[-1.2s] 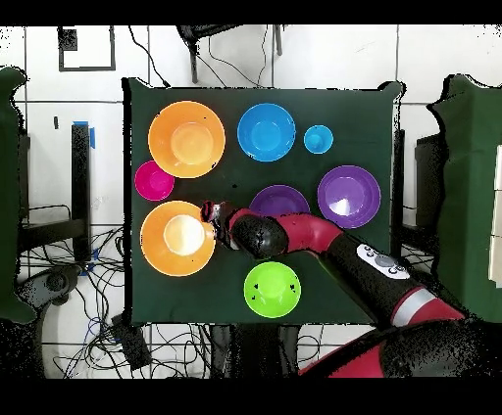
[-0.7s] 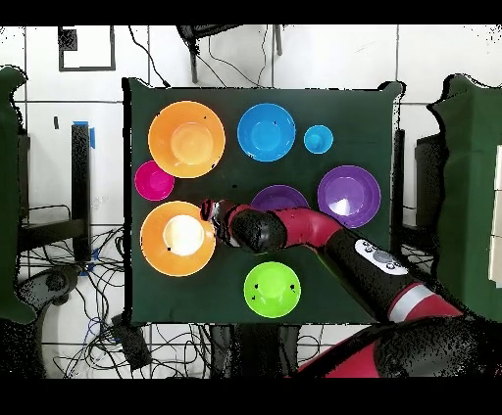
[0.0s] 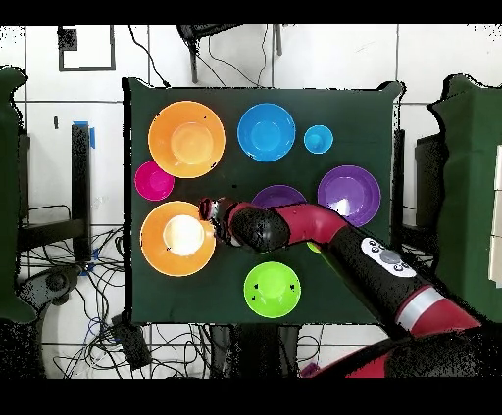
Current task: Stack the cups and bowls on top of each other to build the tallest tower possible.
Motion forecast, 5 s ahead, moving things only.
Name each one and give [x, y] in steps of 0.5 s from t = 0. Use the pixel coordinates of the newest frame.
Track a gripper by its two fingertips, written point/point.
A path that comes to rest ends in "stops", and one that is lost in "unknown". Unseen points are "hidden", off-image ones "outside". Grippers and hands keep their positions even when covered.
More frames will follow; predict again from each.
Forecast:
gripper: [201, 201]/[215, 203] [207, 197]/[221, 199] [197, 197]/[211, 198] [185, 192]/[199, 193] [178, 179]/[192, 180] [175, 175]/[189, 176] [177, 172]/[191, 173] [179, 182]/[194, 182] [180, 202]/[195, 200] [186, 215]/[201, 212] [201, 223]/[216, 220]

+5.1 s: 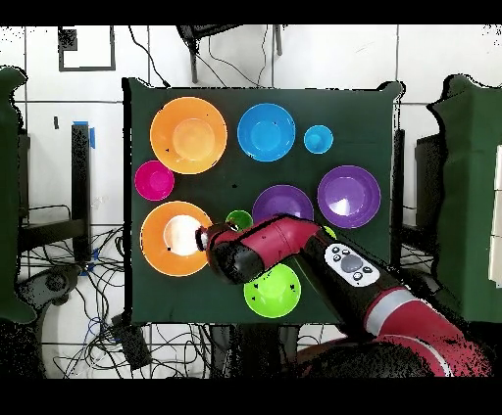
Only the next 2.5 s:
gripper: [204, 227]/[218, 224] [205, 242]/[218, 238] [205, 244]/[218, 240] [206, 240]/[213, 238] [206, 240]/[211, 238] [205, 235]/[206, 235]

